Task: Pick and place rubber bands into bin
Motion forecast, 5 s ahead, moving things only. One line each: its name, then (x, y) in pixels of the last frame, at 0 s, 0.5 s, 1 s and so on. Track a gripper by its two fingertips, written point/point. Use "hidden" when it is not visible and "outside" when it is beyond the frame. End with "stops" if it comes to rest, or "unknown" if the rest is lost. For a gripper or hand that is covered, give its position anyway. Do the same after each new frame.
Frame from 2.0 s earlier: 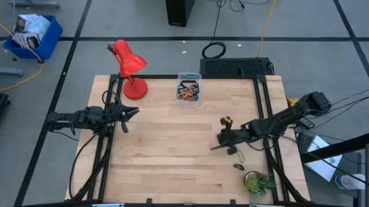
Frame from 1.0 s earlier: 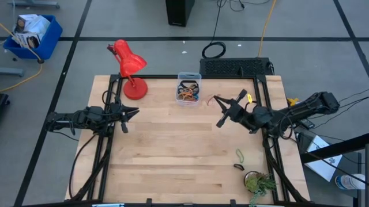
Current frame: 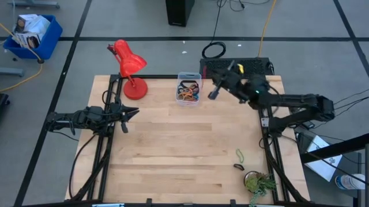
red rubber band: (204, 74) (188, 76) (184, 86) (185, 92) (186, 94) stops
robot's right gripper: (207, 66)/(207, 66) (190, 69)/(190, 69) (185, 79)/(185, 79) (188, 88)/(188, 88) (189, 90)/(189, 90) (186, 87)/(189, 84) (198, 90)/(200, 85) (217, 125)/(219, 121) (236, 144)/(239, 142) (238, 150)/(241, 149) (238, 152)/(241, 150)

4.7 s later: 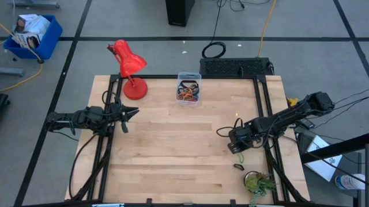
green rubber band: (240, 156) (240, 156) (240, 156) (236, 146) (227, 120) (226, 101) (218, 91) (203, 84) (187, 78) hidden hidden
robot's right gripper: (238, 152)/(241, 151) (238, 152)/(242, 151) (242, 153)/(242, 153) (237, 149)/(237, 149) (224, 122)/(224, 122) (229, 95)/(229, 95) (231, 85)/(231, 85) (211, 67)/(211, 67) (188, 76)/(188, 76) (187, 91)/(187, 91) (188, 96)/(188, 96)

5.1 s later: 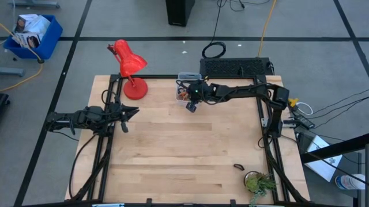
robot's right gripper: (188, 96)/(188, 96) (188, 97)/(189, 94) (197, 103)/(197, 98) (216, 127)/(217, 124) (232, 159)/(234, 158) (227, 164)/(230, 163) (220, 159)/(225, 157) (234, 152)/(239, 146) (237, 168)/(241, 161) stops

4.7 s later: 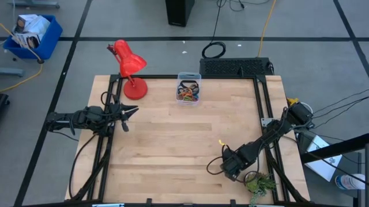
black rubber band: hidden hidden hidden hidden hidden hidden (207, 84) (192, 83) (186, 90) hidden hidden
robot's right gripper: (236, 169)/(240, 162) (236, 169)/(240, 162) (237, 167)/(240, 162) (239, 165)/(239, 165) (226, 156)/(226, 156) (210, 115)/(210, 115) (208, 82)/(208, 82) (190, 83)/(190, 83) (187, 96)/(187, 96) (187, 100)/(187, 99) (187, 101)/(188, 98)

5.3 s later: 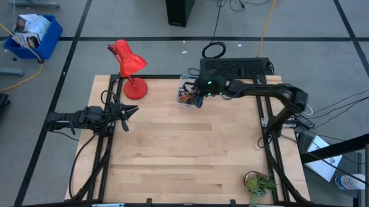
robot's right gripper: (188, 95)/(191, 90) (218, 91)/(220, 86) (226, 105)/(227, 100) (230, 104)/(231, 99) (229, 105)/(231, 100) (228, 107)/(230, 102) (228, 107)/(230, 102) (228, 107)/(230, 102) (229, 107)/(230, 102) (232, 106)/(234, 101) (232, 106)/(234, 101)

